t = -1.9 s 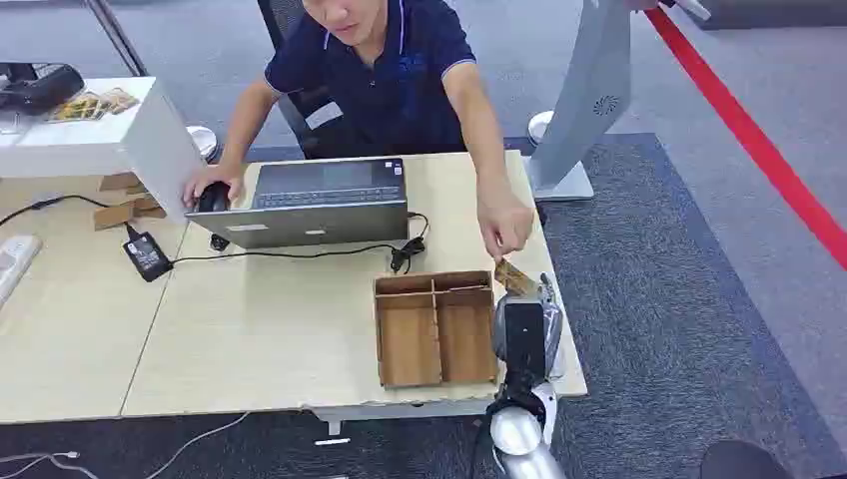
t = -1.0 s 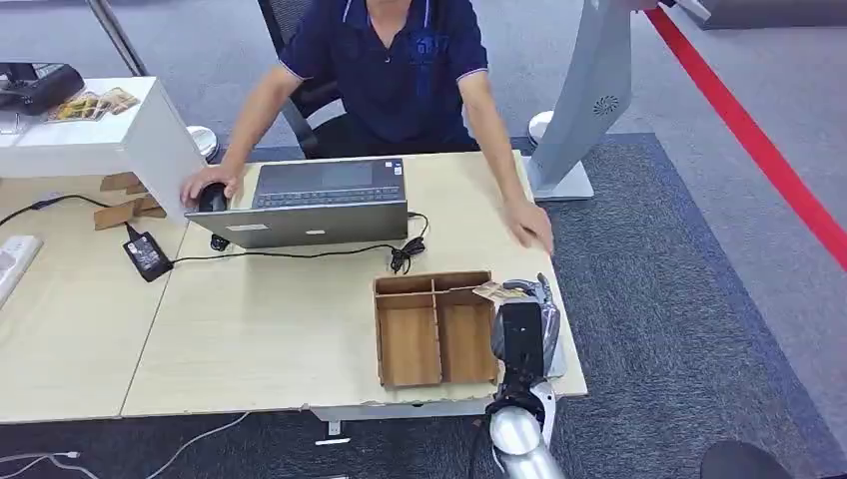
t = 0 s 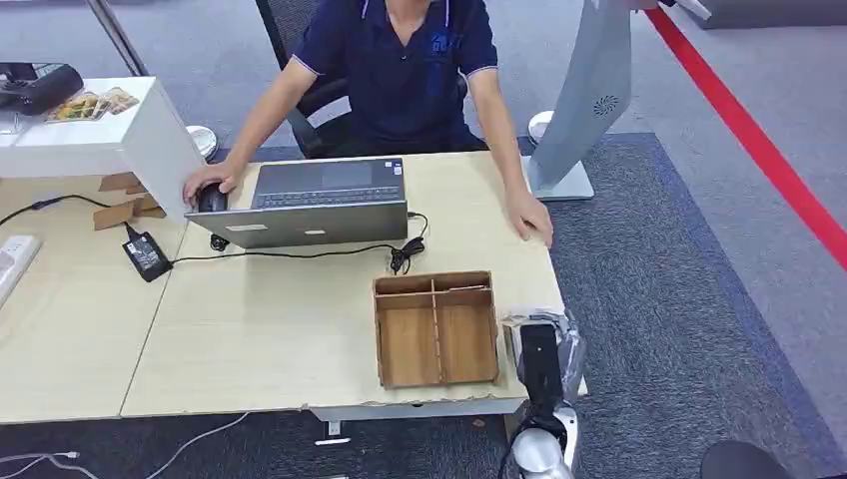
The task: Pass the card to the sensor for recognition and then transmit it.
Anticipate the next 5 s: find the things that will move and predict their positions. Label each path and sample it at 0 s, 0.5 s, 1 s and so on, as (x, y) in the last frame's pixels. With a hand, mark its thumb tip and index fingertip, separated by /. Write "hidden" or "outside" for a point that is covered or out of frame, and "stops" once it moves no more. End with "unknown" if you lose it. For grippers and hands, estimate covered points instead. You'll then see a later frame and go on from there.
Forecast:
yellow picture card: (527, 322) (544, 339) (552, 349) (552, 338) (551, 317) (543, 290) (528, 273) (520, 270) (515, 263) (519, 232) (523, 201)
human hand on the left: (224, 189)/(192, 200) (224, 189)/(192, 200) (224, 189)/(192, 200) (224, 189)/(192, 200) (224, 189)/(192, 200) (224, 189)/(192, 200) (224, 189)/(192, 200) (224, 189)/(192, 200) (224, 189)/(192, 200) (227, 195)/(201, 203) (230, 200)/(210, 206)
human hand on the right: (527, 237)/(548, 246) (527, 238)/(548, 246) (527, 238)/(548, 246) (527, 238)/(548, 246) (527, 238)/(548, 246) (519, 221)/(527, 237) (512, 229)/(502, 245) (502, 239)/(487, 251) (498, 239)/(483, 245) (507, 220)/(501, 226) (516, 201)/(519, 207)
five-fingered robot hand: (531, 324)/(520, 316) (549, 343)/(540, 334) (557, 354)/(549, 345) (559, 343)/(551, 334) (560, 321)/(553, 310) (553, 295)/(546, 281) (541, 281)/(533, 265) (533, 278)/(524, 262) (511, 282)/(533, 246) (496, 291)/(530, 242) (481, 300)/(526, 238)

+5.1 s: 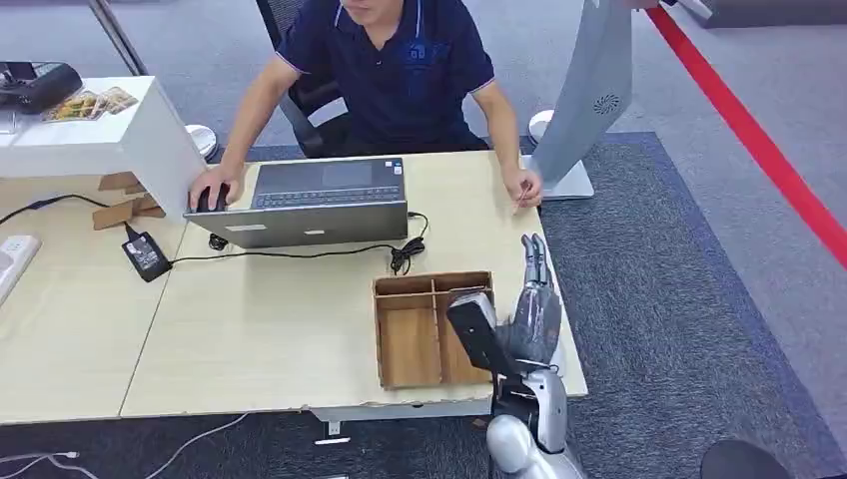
five-fingered robot hand: (478, 302)/(525, 237) (471, 302)/(517, 234) (458, 308)/(499, 238) (448, 310)/(489, 241) (448, 305)/(485, 236) (451, 303)/(488, 234) (458, 305)/(496, 239) (461, 307)/(498, 241) (461, 307)/(498, 241) (461, 303)/(498, 236) (461, 298)/(498, 232)

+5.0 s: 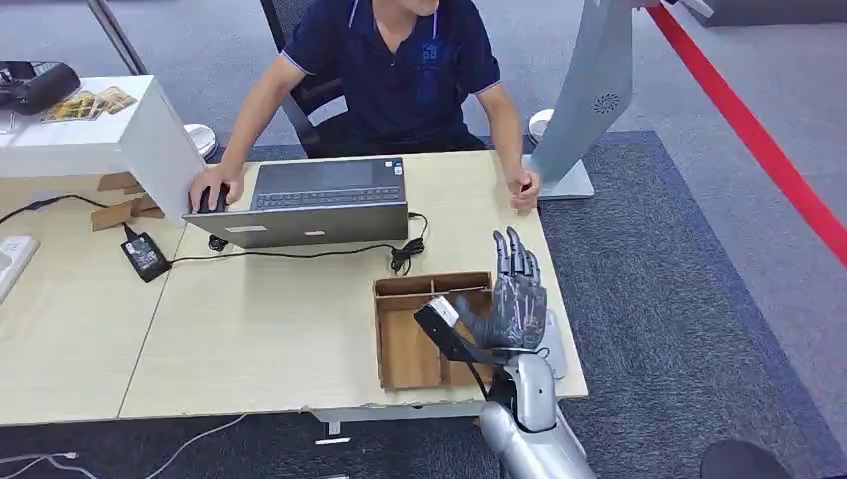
five-fingered robot hand: (461, 298)/(498, 232) (463, 297)/(492, 238) (465, 296)/(485, 245) (466, 295)/(484, 248) (466, 297)/(487, 246) (466, 299)/(489, 245) (466, 300)/(490, 246) (467, 298)/(483, 256) (468, 298)/(481, 260) (473, 295)/(476, 279) (479, 295)/(477, 285)

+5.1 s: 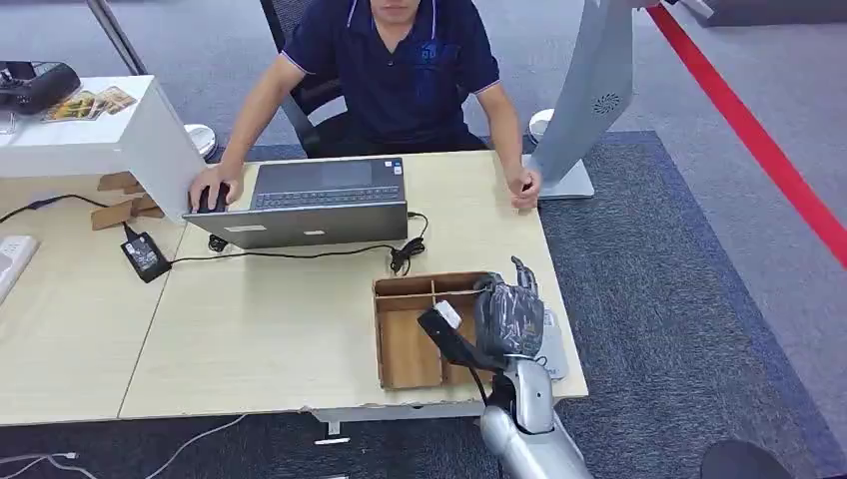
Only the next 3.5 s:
yellow picture card: (523, 193) (523, 193) (529, 196) (528, 202) (518, 208) (507, 209) (488, 156) (475, 150)
yellow picture card: (467, 292) (493, 270) (556, 241) (551, 233) (528, 231) (513, 230) (488, 156) (475, 150)
human hand on the right: (516, 196)/(517, 206) (516, 196)/(517, 206) (534, 193)/(529, 207) (542, 193)/(544, 213) (529, 202)/(540, 217) (508, 212)/(521, 218) (499, 157)/(487, 180) (483, 152)/(472, 165)
five-fingered robot hand: (480, 295)/(478, 286) (517, 270)/(510, 259) (588, 247)/(580, 234) (583, 241)/(576, 227) (556, 241)/(551, 228) (537, 245)/(533, 230) (499, 257)/(572, 195) (516, 284)/(601, 233)

